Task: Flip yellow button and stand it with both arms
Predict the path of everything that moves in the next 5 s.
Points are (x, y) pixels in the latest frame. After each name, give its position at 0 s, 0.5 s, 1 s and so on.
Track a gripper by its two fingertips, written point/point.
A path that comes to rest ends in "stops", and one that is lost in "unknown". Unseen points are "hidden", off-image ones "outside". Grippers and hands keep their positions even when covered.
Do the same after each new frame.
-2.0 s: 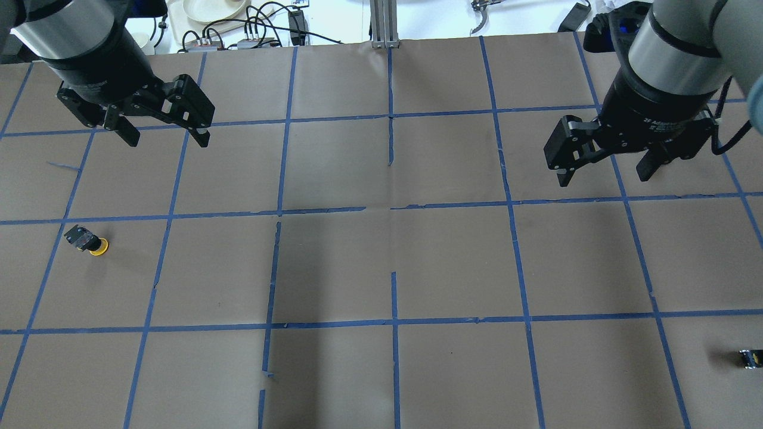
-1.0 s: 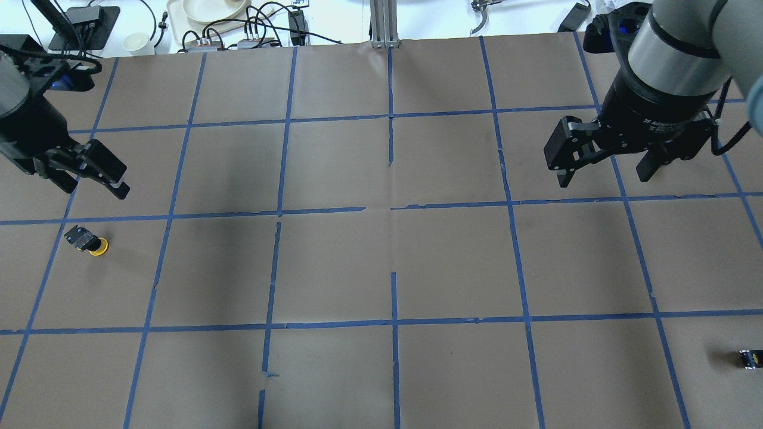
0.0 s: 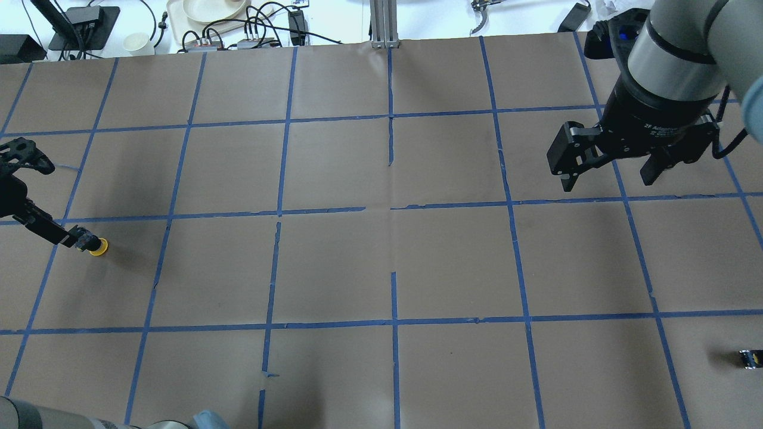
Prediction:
yellow push button: (87, 241) (87, 241) (87, 240) (92, 237) (140, 214) (229, 184) (293, 156) (356, 128) (411, 103) (418, 102) (420, 101)
robot's left gripper: (60, 216)/(85, 237) (75, 218)/(97, 244) (85, 228)/(99, 246) (88, 229)/(96, 238) (130, 209)/(139, 216) (217, 185)/(226, 185) (299, 160)/(307, 151) (374, 136)/(378, 120) (399, 119)/(401, 100) (406, 119)/(407, 99) (407, 119)/(408, 99)
robot's right gripper: (569, 184)/(644, 179) (569, 184)/(644, 179) (569, 184)/(644, 179) (568, 185)/(643, 180) (568, 185)/(643, 180) (568, 186)/(643, 181) (570, 178)/(643, 185) (575, 158)/(638, 190) (543, 112)/(585, 174) (514, 57)/(538, 136) (488, 51)/(503, 132)

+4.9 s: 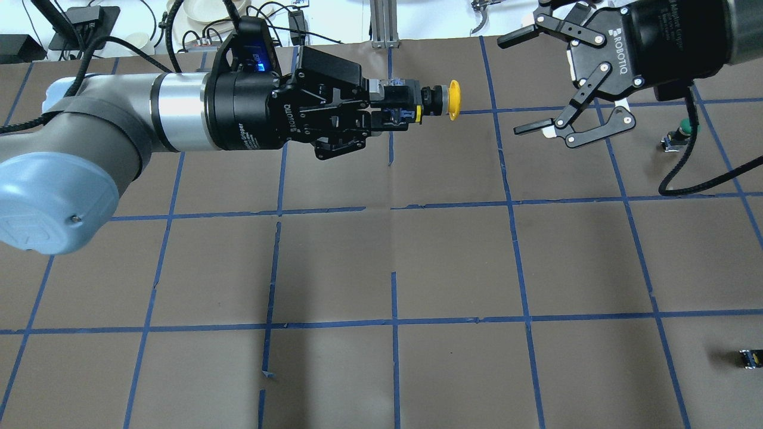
yellow push button: (420, 101) (422, 102) (422, 102) (422, 102) (422, 101) (423, 101) (447, 110) (521, 152) (621, 213) (673, 245) (702, 226)
robot's left gripper: (407, 119)/(408, 99) (408, 120)/(408, 100) (408, 121)/(409, 101) (408, 121)/(409, 101) (408, 121)/(409, 102) (407, 127)/(408, 99) (392, 147)/(397, 99) (355, 179)/(375, 150) (271, 174)/(306, 162) (165, 146)/(216, 149) (137, 140)/(196, 143)
robot's right gripper: (493, 48)/(508, 130) (455, 72)/(470, 151) (446, 72)/(460, 151) (441, 63)/(452, 141) (434, 86)/(439, 124) (434, 87)/(439, 123) (460, 94)/(467, 129) (537, 130)/(551, 159) (629, 188)/(651, 205) (676, 222)/(701, 229) (705, 207)/(730, 206)

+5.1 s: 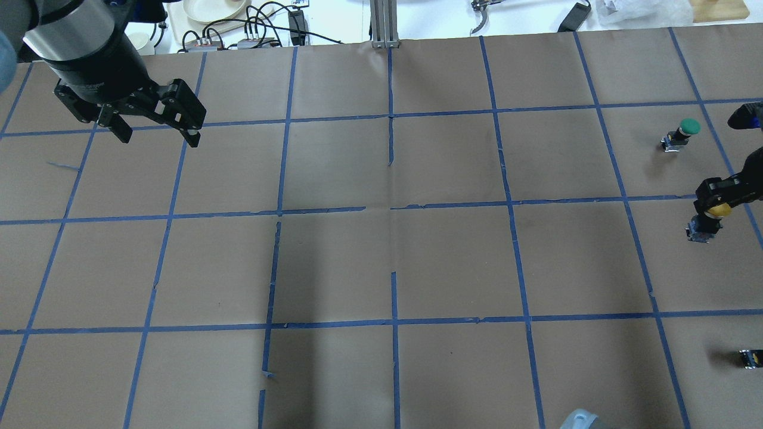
yellow push button: (707, 223) (723, 214) (715, 217) (717, 231) (720, 241) stops
robot's right gripper: (710, 204)/(734, 202) (729, 197)/(751, 190) (714, 199)/(735, 191) (722, 214)/(744, 207) (721, 225)/(750, 217) (722, 225)/outside (740, 207)/outside (699, 180)/outside (608, 198)/(682, 195) (568, 192)/(639, 190) (566, 186)/(639, 185)

